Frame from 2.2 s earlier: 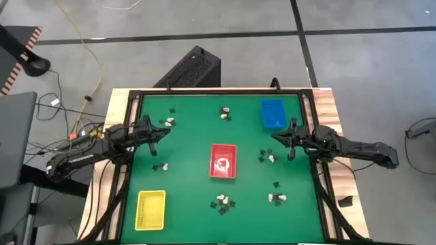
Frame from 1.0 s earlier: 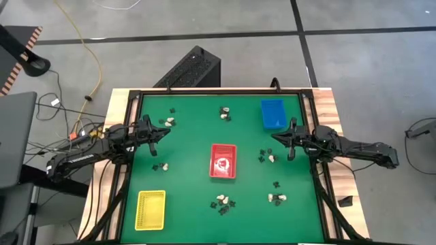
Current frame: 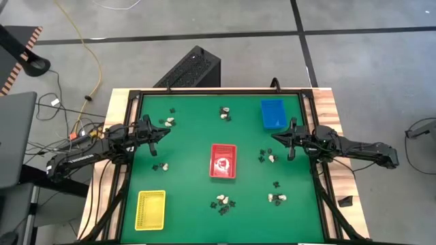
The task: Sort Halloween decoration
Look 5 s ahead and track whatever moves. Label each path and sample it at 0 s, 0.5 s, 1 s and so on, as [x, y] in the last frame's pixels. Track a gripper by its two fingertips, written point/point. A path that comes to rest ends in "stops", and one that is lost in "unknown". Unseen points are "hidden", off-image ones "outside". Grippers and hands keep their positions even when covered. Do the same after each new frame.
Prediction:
robot's left gripper: [171, 131]/[171, 131] [169, 127]/[169, 127] [169, 125]/[169, 125] [174, 130]/[174, 130] [181, 137]/[181, 141] [197, 146]/[197, 152] stops
robot's right gripper: [269, 137]/[270, 136] [270, 135]/[270, 134] [270, 130]/[270, 129] [256, 148]/[256, 147] [264, 153]/[265, 150] [271, 158]/[273, 154] [276, 160]/[278, 154] [274, 161]/[275, 155] [276, 163]/[277, 156] [279, 160]/[279, 156] [270, 145]/[271, 141]

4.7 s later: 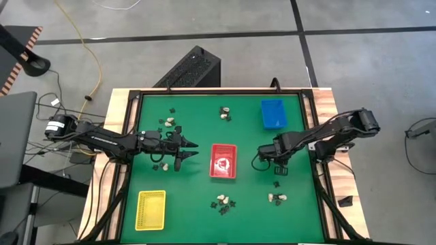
robot's left gripper: [198, 146]/[199, 152] [198, 146]/[199, 152] [198, 147]/[199, 152] [198, 147]/[199, 152] [197, 146]/[197, 151] [197, 146]/[197, 151] [196, 149]/[196, 154] [196, 151]/[196, 156] [197, 151]/[197, 157] [198, 160]/[196, 166] [196, 170]/[193, 177]
robot's right gripper: [279, 158]/[279, 155] [269, 129]/[270, 126] [273, 116]/[275, 113] [272, 118]/[277, 112] [256, 148]/[260, 140] [238, 185]/[238, 175] [224, 203]/[221, 193] [221, 205]/[219, 195] [227, 216]/[223, 206] [226, 216]/[222, 206] [234, 212]/[233, 204]

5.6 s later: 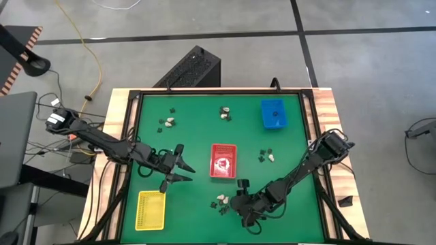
black toy spider: hidden [232, 203] [232, 203] hidden hidden hidden hidden hidden [228, 164] stops
robot's left gripper: [195, 173]/[192, 180] [195, 172]/[193, 178] [195, 172]/[193, 178] [195, 172]/[193, 178] [195, 172]/[193, 178] [195, 172]/[193, 178] [195, 172]/[193, 179] [193, 173]/[191, 179] [192, 158]/[192, 164] [182, 158]/[183, 163] [165, 159]/[166, 164]
robot's right gripper: [232, 208]/[232, 201] [234, 208]/[233, 201] [234, 207]/[233, 200] [234, 207]/[234, 200] [234, 206]/[233, 201] [230, 200]/[229, 195] [227, 172]/[226, 167] [230, 164]/[229, 155] [237, 146]/[237, 138] [233, 146]/[234, 138] [231, 154]/[231, 146]

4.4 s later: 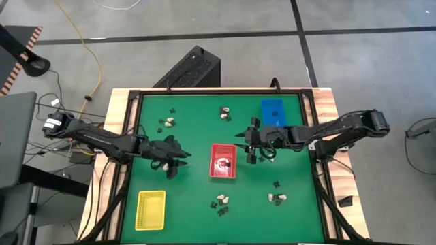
robot's left gripper: [186, 158]/[187, 163] [164, 158]/[166, 163] [167, 161]/[167, 169] [166, 163]/[166, 172] [167, 164]/[167, 171] [167, 166]/[167, 170] [171, 167]/[170, 171] [162, 193]/[162, 197] [153, 200]/[154, 204] [149, 200]/[150, 207] [166, 182]/[166, 190]
robot's right gripper: [234, 145]/[235, 136] [231, 153]/[231, 145] stops

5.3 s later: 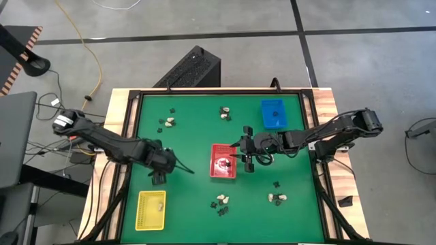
black toy spider: hidden hidden hidden hidden hidden hidden hidden [271, 110] [271, 118] [270, 124] [270, 124]
robot's left gripper: [163, 162]/[164, 170] [162, 161]/[163, 168] [162, 162]/[163, 169] [163, 163]/[164, 169] [165, 163]/[166, 167] [216, 143]/[216, 147] [260, 111]/[261, 114] [273, 106]/[274, 109] [271, 104]/[273, 110] [248, 85]/[251, 93] [208, 118]/[209, 122]
robot's right gripper: [230, 155]/[230, 147] [230, 154]/[230, 146] [230, 153]/[230, 145] [230, 153]/[230, 145] [232, 154]/[232, 146] [254, 140]/[256, 132] [265, 129]/[269, 121] [274, 121]/[280, 114] [273, 124]/[279, 117] [267, 135]/[270, 127] [261, 160]/[262, 153]

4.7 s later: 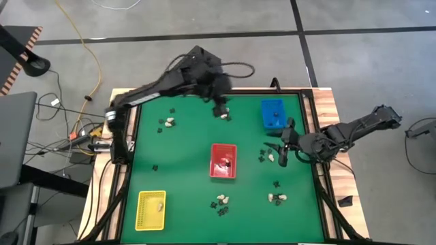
white toy skull: [271, 158] hidden hidden hidden hidden [220, 167] [177, 188] [156, 202] [153, 218] [145, 223] [145, 223]
robot's left gripper: [227, 93]/[229, 101] [201, 133]/[202, 136] [187, 138]/[187, 141] [187, 141]/[187, 144] [187, 141]/[187, 144] [187, 137]/[188, 140] [177, 123]/[178, 126] [170, 122]/[171, 125] [170, 122]/[171, 125] [169, 125]/[170, 127] [175, 128]/[176, 131]
robot's right gripper: [264, 144]/[266, 135] [265, 164]/[267, 157] [268, 158]/[274, 155] [270, 160]/[276, 157] [266, 159]/[269, 157] [219, 169]/[219, 165] [177, 194]/[175, 191] [158, 202]/[156, 200] [159, 204]/[156, 197] [195, 176]/[193, 169] [232, 160]/[230, 154]

